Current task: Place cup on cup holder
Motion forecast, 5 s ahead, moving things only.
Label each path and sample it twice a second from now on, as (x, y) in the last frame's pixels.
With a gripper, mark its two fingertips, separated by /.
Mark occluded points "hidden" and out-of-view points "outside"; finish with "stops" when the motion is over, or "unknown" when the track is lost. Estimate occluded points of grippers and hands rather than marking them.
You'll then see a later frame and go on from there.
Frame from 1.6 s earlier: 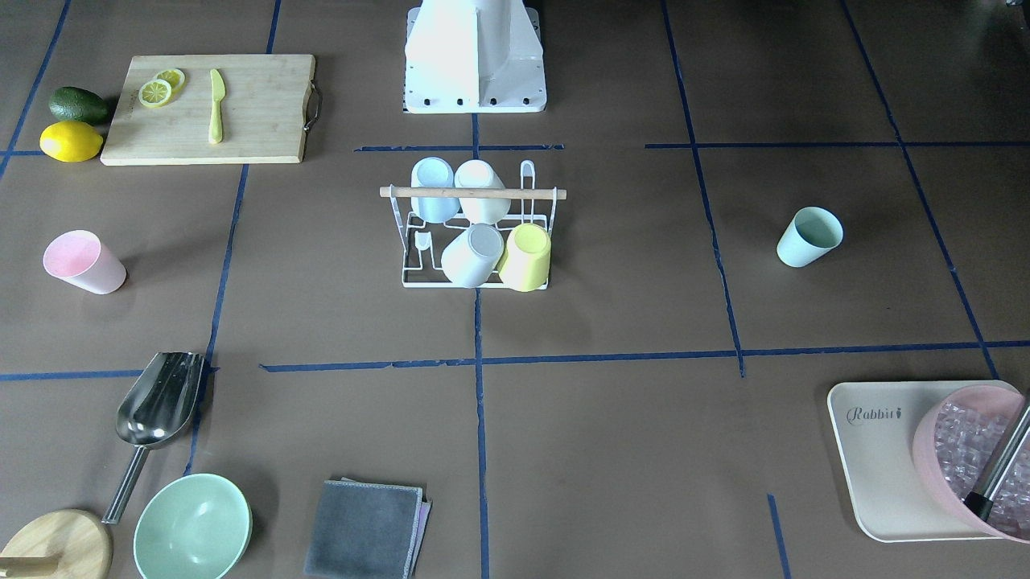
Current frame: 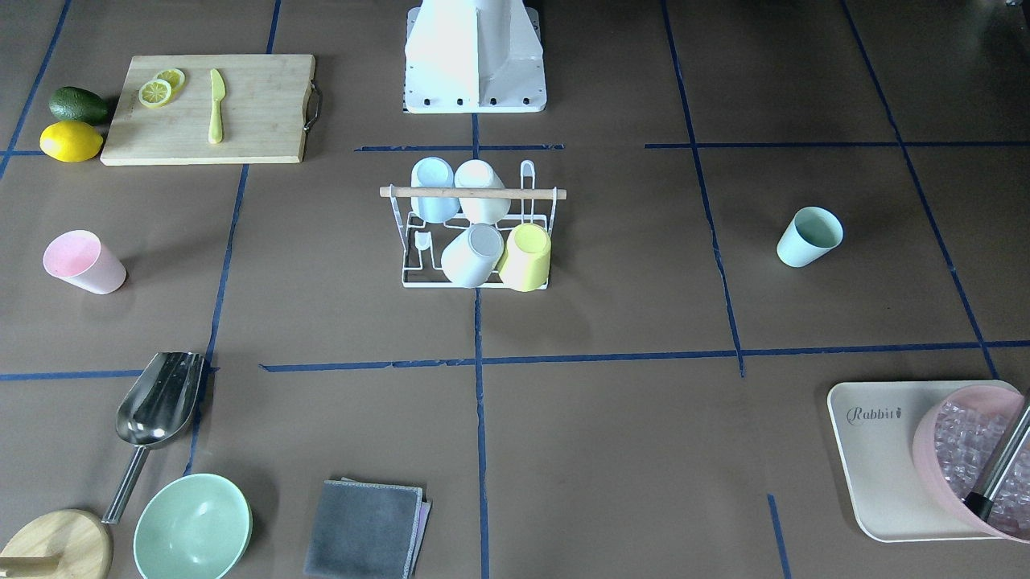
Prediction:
pink cup: (85, 262) (85, 262) (85, 262) (85, 262) (85, 262) (85, 262) (85, 262) (85, 262) hidden (63, 264) (41, 267)
robot's left gripper: outside outside outside/(998, 203) (965, 229)/(896, 210) (889, 230)/(826, 210) (854, 241)/(795, 224) (848, 261)/(789, 247) (840, 282)/(784, 268) (835, 289)/(781, 275) (833, 277)/(779, 269) (837, 258)/(782, 255)
robot's right gripper: outside outside (9, 300)/outside (69, 319)/(7, 316) (95, 308)/(35, 304) (102, 288)/(42, 287) (120, 275)/(61, 277) (123, 260)/(66, 264) (120, 255)/(70, 260) (110, 258)/(67, 263) (51, 273)/(2, 283)

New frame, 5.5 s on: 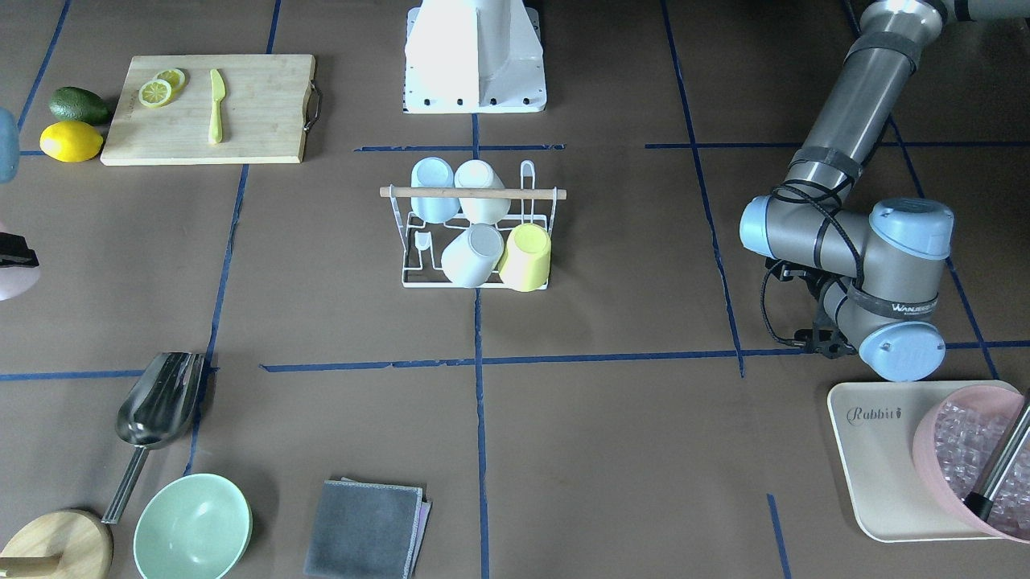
pink cup: (3, 272) (22, 296) (41, 320) (49, 325) (53, 323) (67, 311) (118, 279) (221, 233) (334, 216) (382, 220) (408, 223)
mint green cup: hidden hidden hidden hidden hidden (728, 228) (689, 215) (656, 175) (590, 111) (562, 83) (553, 88)
robot's left gripper: (831, 248)/(777, 246) (827, 241)/(774, 240) (812, 232)/(773, 232) (819, 225)/(779, 222) (775, 227)/(737, 211) (728, 243)/(691, 216) (705, 250)/(669, 213) (661, 211)/(627, 168) (583, 140)/(554, 102) (549, 104)/(524, 68) (547, 116)/(528, 83)
robot's right gripper: (37, 257)/outside (80, 271)/(35, 304) (95, 296)/(60, 343) (66, 313)/(41, 367) (80, 303)/(55, 360) (99, 294)/(69, 353) (149, 261)/(115, 322) (256, 220)/(219, 276) (379, 201)/(349, 254) (416, 204)/(395, 256) (442, 211)/(426, 259)

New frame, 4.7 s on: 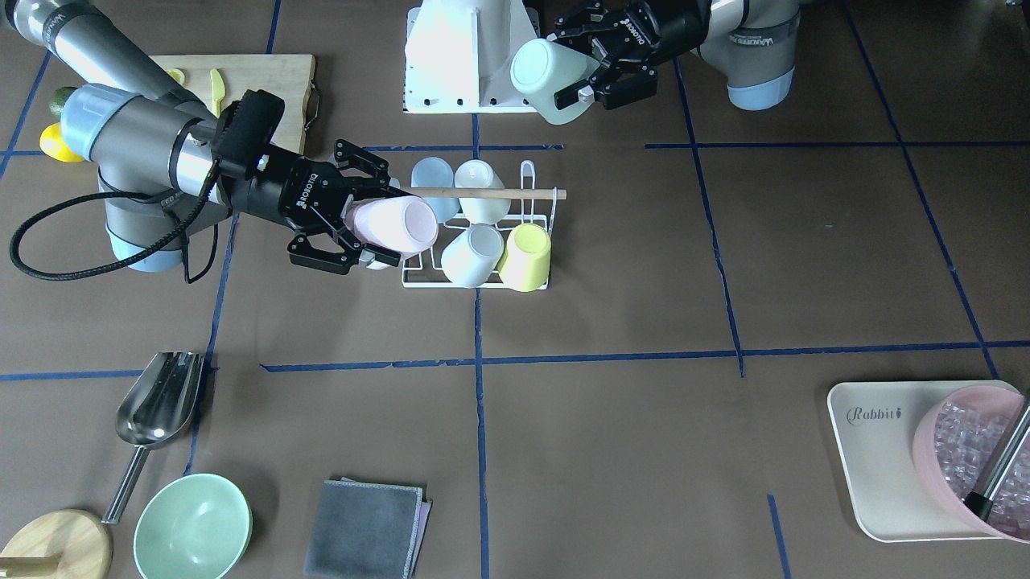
pink cup: (393, 224) (417, 222) (429, 219) (436, 217) (428, 216) (427, 249) (421, 254) stops
mint green cup: (555, 77) (552, 94) (536, 119) (521, 142) (522, 145) (529, 156) (532, 179) (531, 186) stops
robot's left gripper: (549, 104)/(526, 68) (543, 116)/(525, 84) (518, 140)/(502, 111) (512, 159)/(497, 131) (513, 162)/(499, 134) (521, 176)/(506, 148) (525, 178)/(508, 147) (536, 181)/(512, 141) (557, 180)/(523, 138) (584, 236)/(532, 192) (638, 313)/(572, 264)
robot's right gripper: (424, 210)/(405, 261) (449, 207)/(435, 254) (459, 207)/(448, 250) (458, 205)/(449, 247) (451, 202)/(442, 243) (442, 194)/(431, 246) (441, 193)/(428, 249) (437, 216)/(419, 280) (425, 265)/(398, 334) (409, 306)/(372, 373) (372, 331)/(324, 392)

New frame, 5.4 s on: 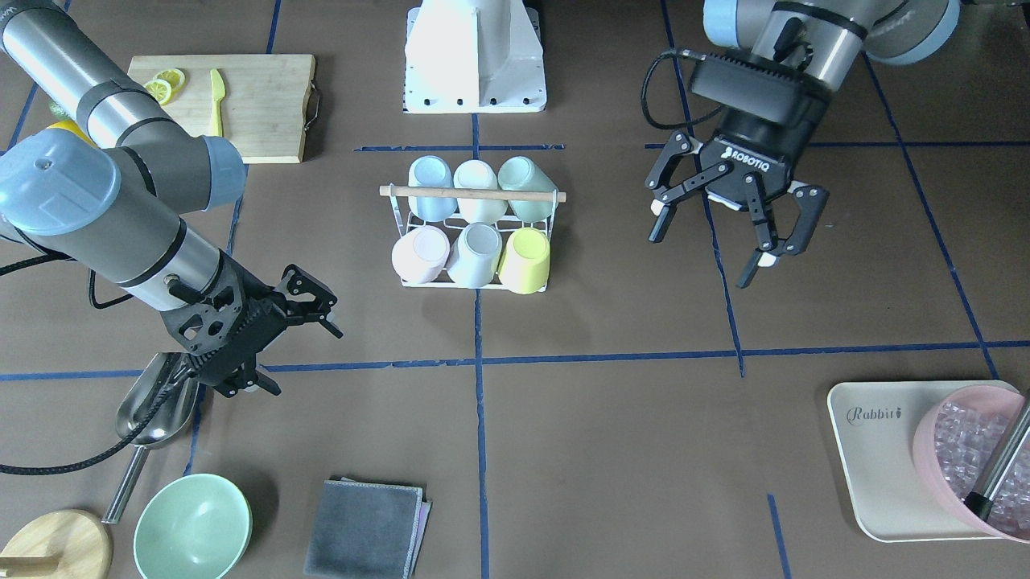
robot's left gripper: (733, 292)/(653, 250) (824, 235)/(741, 203) (895, 235)/(820, 212) (954, 237)/(887, 227) outside/(985, 225) outside outside outside outside outside outside
robot's right gripper: (341, 337)/(286, 390) (289, 351)/(224, 388) (238, 350)/(167, 373) (180, 324)/(108, 341) (60, 316)/outside outside outside outside stops

